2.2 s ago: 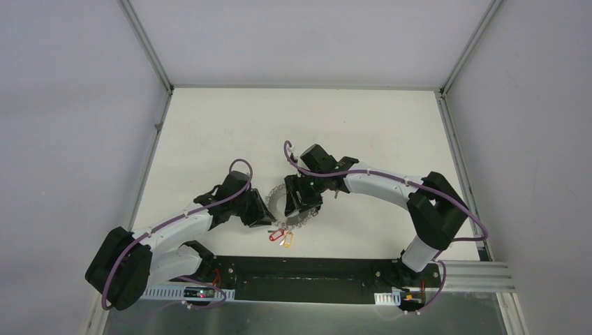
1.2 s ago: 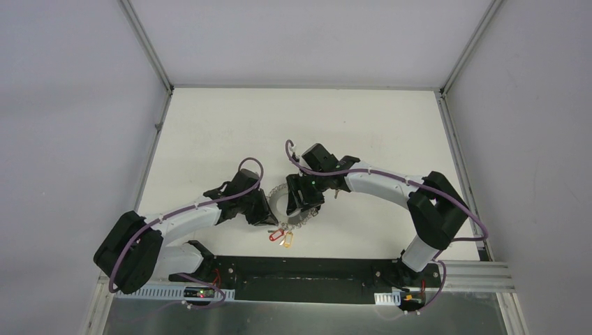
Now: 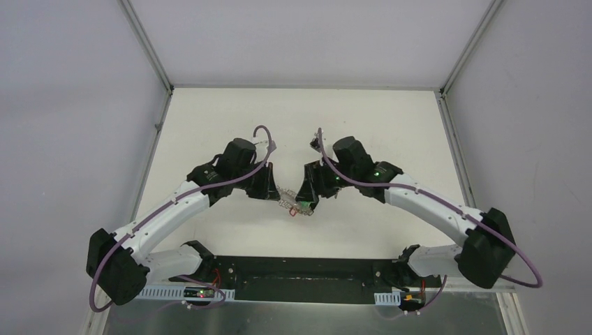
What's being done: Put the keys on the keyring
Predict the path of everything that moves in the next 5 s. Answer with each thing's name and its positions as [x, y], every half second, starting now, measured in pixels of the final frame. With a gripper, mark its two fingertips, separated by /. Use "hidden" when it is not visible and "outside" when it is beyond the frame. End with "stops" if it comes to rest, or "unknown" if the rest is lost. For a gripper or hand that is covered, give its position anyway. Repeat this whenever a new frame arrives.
large metal keyring with small rings: [294, 201] [290, 200] [288, 199] [293, 200] [299, 201] [301, 203] [302, 208] stops
key with red tag: [293, 211] [297, 205] [300, 202] [301, 208] [303, 215] [305, 217] [306, 217] [308, 221] stops
key with yellow tag: [302, 209] [303, 208] [304, 208] [306, 213] [307, 217] [311, 219] [312, 218] [312, 222] stops
key with green tag: [303, 205] [298, 208] [295, 212] [302, 216] [310, 221] [314, 221] [314, 220] [308, 225] [303, 228] [315, 223] [310, 226]
robot's left gripper: [281, 197]/[281, 197] [284, 189]/[284, 190] [286, 186]/[286, 187] [292, 190]/[292, 190] [298, 192]/[298, 193] [298, 193]/[298, 193] [298, 194]/[298, 194] [299, 195]/[299, 195] [299, 195]/[299, 195] [290, 182]/[293, 198] [292, 192]/[293, 199]
robot's right gripper: [296, 198]/[308, 193] [302, 198]/[310, 182] [303, 196]/[308, 176] [301, 199]/[302, 184] [297, 194]/[297, 191] [297, 193]/[297, 193] [296, 197]/[296, 193] [297, 197]/[297, 197] [297, 197]/[297, 197] [299, 194]/[299, 194] [300, 200]/[300, 200]

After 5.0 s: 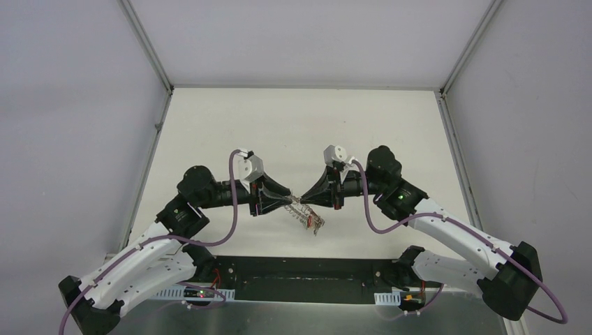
key with red tag: [310, 221] [313, 220] [317, 218] [310, 222] [298, 220] [298, 219] [299, 218] [299, 217] [299, 220] stops
key with yellow tag: [315, 224] [317, 221] [321, 218] [315, 223] [304, 223] [302, 223] [302, 221] [303, 221] [303, 225] stops
key with green tag: [316, 227] [308, 220] [315, 214] [315, 221] [310, 221] [295, 227] [297, 225] [306, 225] [310, 226] [307, 226] [305, 231]
robot's left gripper: [291, 191]/[293, 199] [299, 196]/[300, 201] [302, 198]/[302, 201] [302, 199]/[302, 199] [295, 193]/[295, 193] [296, 187]/[296, 187] [297, 188]/[297, 188] [294, 184]/[296, 189] [284, 184]/[290, 197] [294, 195]/[296, 202] [298, 196]/[299, 202]
robot's right gripper: [300, 199]/[300, 199] [300, 202]/[300, 202] [300, 202]/[300, 202] [301, 201]/[301, 199] [302, 203]/[305, 180] [298, 202]/[299, 190] [296, 193]/[296, 193] [296, 193]/[296, 193] [297, 194]/[297, 194] [298, 199]/[298, 199] [298, 199]/[298, 199]

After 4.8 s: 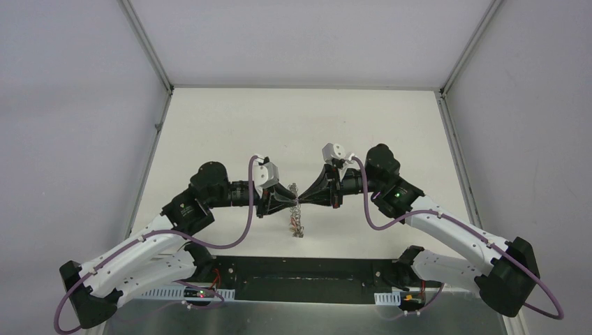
large metal keyring with small rings: [295, 209] [299, 212] [298, 210] [299, 206] [296, 206] [291, 206] [294, 197] [292, 193] [296, 198] [297, 199] [302, 203]
key with red tag: [294, 224] [301, 224] [301, 222] [301, 221] [299, 221] [296, 220] [300, 210] [299, 207] [302, 208] [298, 212] [300, 217]
key with yellow tag: [297, 228] [304, 227] [305, 225] [305, 224] [303, 225] [299, 224] [304, 213] [303, 209] [307, 211] [303, 215] [303, 222]
key with green tag: [299, 230] [309, 230] [308, 227] [309, 227] [303, 228] [296, 228] [309, 215] [307, 212] [312, 214] [307, 220] [307, 227]
robot's left gripper: [297, 196]/[298, 201] [296, 195]/[297, 200] [297, 194]/[298, 199] [299, 198]/[299, 198] [294, 195]/[294, 195] [287, 198]/[287, 198] [292, 187]/[292, 187] [291, 184]/[291, 184] [292, 184]/[292, 184] [280, 176]/[285, 190] [287, 179]/[291, 190]
robot's right gripper: [298, 200]/[298, 199] [298, 199]/[298, 199] [298, 199]/[298, 199] [298, 198]/[298, 198] [305, 200]/[308, 173] [305, 202]/[305, 184] [299, 194]/[298, 186] [296, 190]/[295, 184] [294, 185]/[294, 184] [296, 189]/[296, 189] [302, 194]/[302, 194]

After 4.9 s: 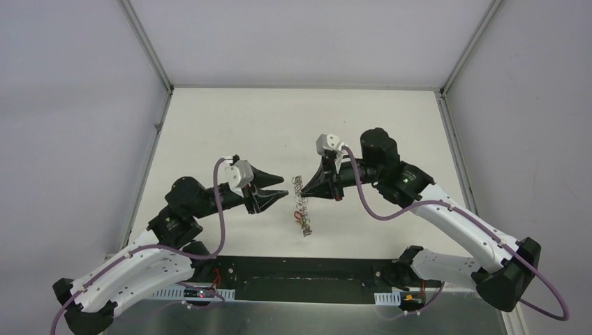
large metal keyring with small rings: [302, 204] [306, 202] [305, 205] [306, 207] [307, 207] [303, 203] [303, 202] [302, 195] [301, 192] [300, 187] [297, 188]
key with red tag: [298, 217] [308, 220] [309, 219] [309, 220] [308, 218] [306, 217] [309, 211] [311, 203] [308, 199] stops
key with yellow tag: [301, 221] [312, 223] [312, 223] [313, 224] [313, 223] [310, 219] [313, 213] [314, 204] [313, 201] stops
key with green tag: [305, 228] [314, 226] [314, 226] [316, 226] [317, 227] [314, 222] [316, 217] hidden hidden hidden hidden
robot's left gripper: [284, 178]/[288, 189] [297, 190]/[299, 198] [297, 187]/[299, 194] [303, 189]/[304, 193] [304, 192]/[304, 195] [301, 193]/[301, 194] [300, 190]/[300, 190] [297, 181]/[297, 181] [295, 178]/[295, 178] [296, 171]/[296, 171] [294, 171]/[294, 171]

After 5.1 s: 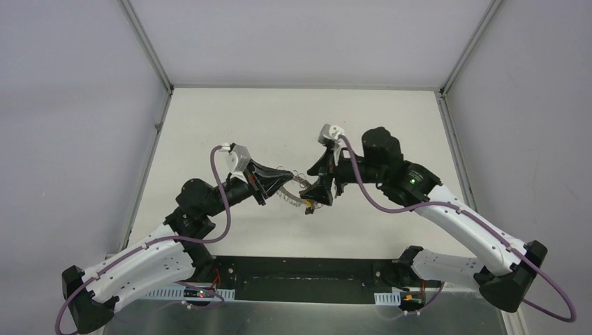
large metal keyring with small rings: [296, 189] [294, 188] [299, 198] [301, 201] [304, 201] [311, 198] [316, 192] [320, 188] [322, 188] stops
key with yellow tag: [310, 204] [305, 204] [307, 214] [311, 215] [315, 214] [319, 213] [315, 209] hidden hidden hidden hidden
key with green tag: hidden [288, 202] [307, 218] [314, 218] [318, 216] [323, 216] [315, 216] [310, 213] [313, 209] [318, 208] hidden
robot's left gripper: [292, 172]/[292, 172] [293, 177]/[293, 177] [298, 188]/[298, 188] [298, 188]/[298, 188] [298, 187]/[298, 188] [288, 175]/[294, 193] [292, 173]/[304, 196] [306, 178]/[325, 193] [310, 178]/[315, 183] [309, 183]/[309, 183] [300, 176]/[313, 196]
robot's right gripper: [301, 194]/[307, 173] [304, 182]/[307, 163] [310, 181]/[307, 169] [303, 189]/[301, 182] [300, 188]/[300, 188] [305, 187]/[305, 187] [315, 177]/[315, 177] [320, 167]/[320, 167] [320, 170]/[320, 170] [322, 174]/[322, 174] [322, 180]/[322, 180]

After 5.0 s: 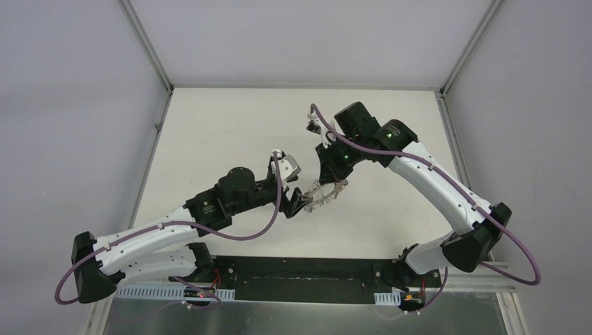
large metal keyring with small rings: [325, 192] [315, 203] [318, 208] [315, 210] [315, 211] [316, 211] [319, 211] [315, 208] stops
robot's left gripper: [299, 176]/[312, 197] [307, 185]/[313, 203] [312, 190]/[315, 198] [314, 193]/[316, 201] [316, 200]/[318, 208] [318, 199]/[319, 203] [320, 200]/[320, 200] [315, 201]/[315, 201] [313, 194]/[313, 194] stops
robot's right gripper: [321, 181]/[321, 181] [320, 196]/[320, 195] [320, 202]/[320, 202] [319, 201]/[319, 201] [318, 199]/[318, 199] [318, 201]/[318, 201] [319, 201]/[319, 201] [314, 197]/[317, 181] [318, 197]/[319, 183] [317, 196]/[317, 189] [315, 195]/[315, 194]

